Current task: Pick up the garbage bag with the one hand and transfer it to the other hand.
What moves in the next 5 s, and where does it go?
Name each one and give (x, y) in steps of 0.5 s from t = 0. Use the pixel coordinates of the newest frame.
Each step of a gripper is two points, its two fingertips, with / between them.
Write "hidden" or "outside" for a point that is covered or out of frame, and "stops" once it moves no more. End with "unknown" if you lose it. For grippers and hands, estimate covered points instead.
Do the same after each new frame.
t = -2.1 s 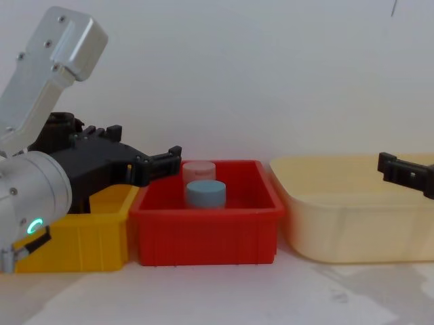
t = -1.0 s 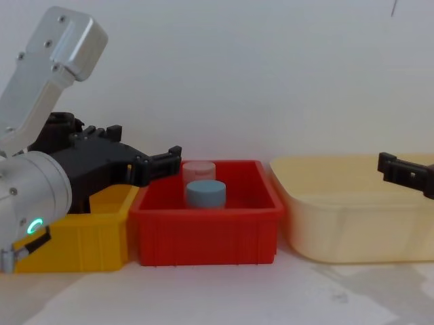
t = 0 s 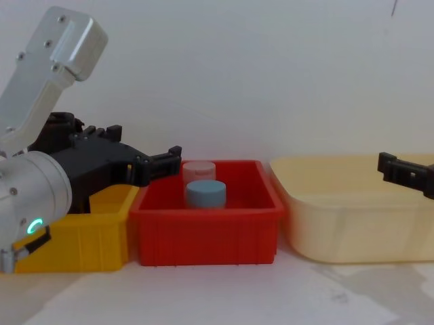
left gripper: (176, 158)/(116, 135) (176, 158)/(116, 135) (178, 156)/(118, 133) (178, 104)/(118, 84) (156, 70)/(92, 53) (93, 73)/(38, 59) (36, 79)/(0, 71) (27, 84)/(0, 78) (51, 100)/(2, 94) (72, 120)/(14, 114) (87, 133)/(35, 129)
right gripper: (383, 163)/(433, 146) (383, 163)/(433, 146) (384, 162)/(433, 145) (359, 111)/(419, 100) (323, 81)/(388, 73) (277, 86)/(337, 76) (239, 94)/(297, 81) (225, 105)/(282, 90) (227, 123)/(283, 107) (233, 136)/(288, 120) (239, 142)/(294, 126)

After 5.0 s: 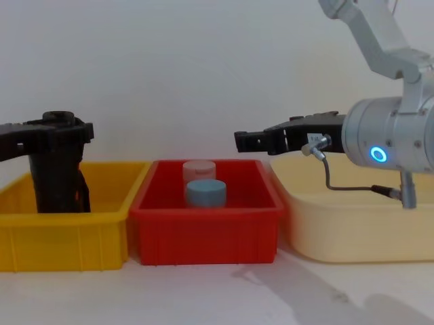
left gripper: (87, 133)/(35, 129) (93, 136)/(41, 132) (98, 138)/(47, 134) (101, 139)/(49, 135) (101, 139)/(49, 135) (101, 139)/(50, 135) (101, 139)/(50, 135) (101, 139)/(50, 135) (98, 139)/(53, 136) (94, 139)/(59, 136) (91, 139)/(64, 136)
right gripper: (239, 142)/(294, 126) (222, 152)/(277, 136) (205, 162)/(260, 145) (193, 172)/(245, 155) (182, 182)/(233, 165) (180, 190)/(229, 173) (179, 197)/(227, 179) (181, 199)/(224, 183) (183, 199)/(222, 186) (185, 199)/(220, 187) (186, 198)/(218, 187)

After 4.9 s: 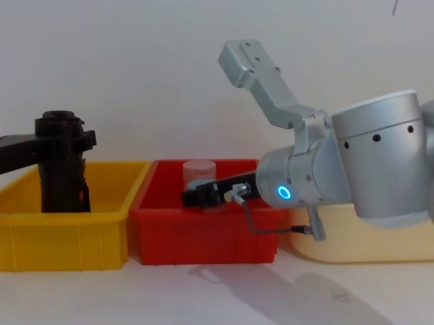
black garbage bag roll: (61, 182) (62, 181) (75, 135) (113, 67) (165, 35) (200, 34) (230, 37) (260, 41) (266, 42) stops
toothpick jar with blue lid: (205, 217) (205, 216) (205, 176) (234, 93) (292, 46) (334, 74) (370, 118) (406, 162) (394, 181) (370, 194) (355, 201)
left gripper: (91, 139)/(64, 136) (92, 138)/(65, 135) (106, 92)/(78, 91) (144, 18)/(114, 18) (188, 0)/(160, 1) (219, 0)/(192, 0) (247, 0)/(220, 0) (275, 0)/(248, 0) (281, 0)/(254, 0) stops
right gripper: (186, 198)/(218, 188) (186, 197)/(218, 186) (187, 151)/(220, 143) (217, 67)/(251, 64) (276, 22)/(310, 20) (317, 44)/(352, 42) (351, 79)/(390, 79) (386, 115)/(427, 115) (377, 111)/(424, 107) (358, 96)/(411, 89) (331, 81)/(387, 72)

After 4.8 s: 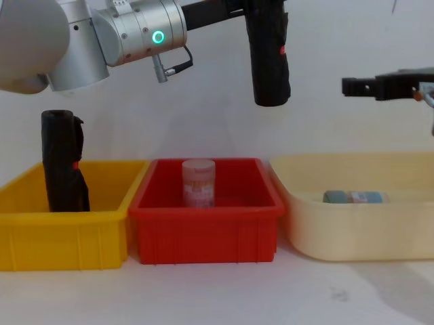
left gripper: (281, 0)/(254, 0) (282, 0)/(255, 0) (282, 0)/(255, 0) (282, 0)/(255, 0) (282, 0)/(255, 0) (282, 0)/(255, 0) (283, 0)/(255, 0) (283, 0)/(255, 0) (283, 0)/(255, 0) (288, 0)/(248, 0) (291, 0)/(242, 0)
right gripper: (347, 87)/(403, 79) (307, 72)/(363, 62) (274, 63)/(329, 51) (256, 63)/(310, 51) (244, 63)/(296, 52) (236, 65)/(288, 53) (237, 64)/(278, 56) (239, 64)/(272, 57) (238, 64)/(272, 57) (238, 64)/(271, 57) (250, 65)/(283, 58)

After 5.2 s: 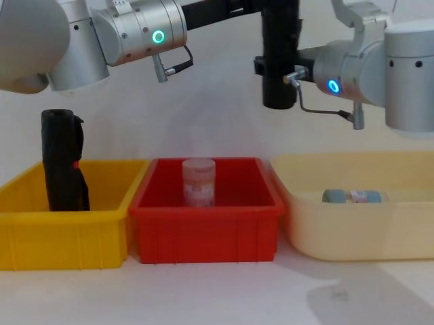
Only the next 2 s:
black garbage bag roll: (280, 45) (333, 52) (378, 78) (399, 127) (420, 176)
right gripper: (258, 66)/(292, 59) (309, 73)/(344, 68) (353, 83)/(388, 78) (372, 89)/(407, 85) (391, 96)/(426, 92)

